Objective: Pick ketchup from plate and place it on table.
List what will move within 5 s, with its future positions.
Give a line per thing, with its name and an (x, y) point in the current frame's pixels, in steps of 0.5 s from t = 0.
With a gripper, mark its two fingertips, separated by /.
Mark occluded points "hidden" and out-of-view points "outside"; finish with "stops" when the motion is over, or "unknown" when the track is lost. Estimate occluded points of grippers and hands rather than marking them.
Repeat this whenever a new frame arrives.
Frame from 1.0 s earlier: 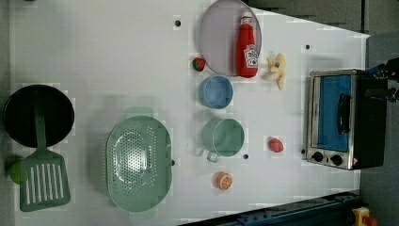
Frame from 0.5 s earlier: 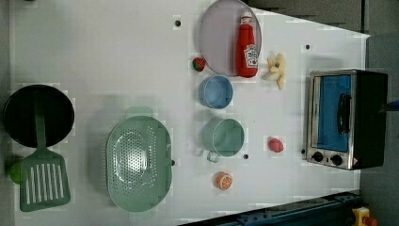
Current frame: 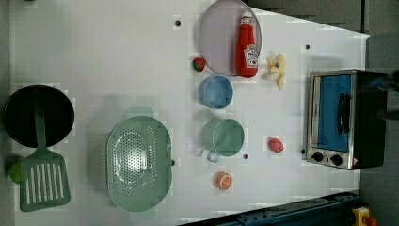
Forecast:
red ketchup bottle: (247, 47) (247, 47) (247, 47) (247, 47) (247, 47) (248, 46) (254, 40) (278, 34) (318, 42) (333, 67) (302, 97)
black robot gripper: (363, 88)/(377, 115) (308, 77)/(327, 95) (281, 65)/(298, 74) (256, 54)/(271, 56) (241, 56)/(258, 57) (233, 57)/(251, 58) (238, 53)/(256, 54) (261, 47)/(278, 47) (297, 54)/(316, 54) (311, 78)/(331, 78) (283, 106)/(301, 108)

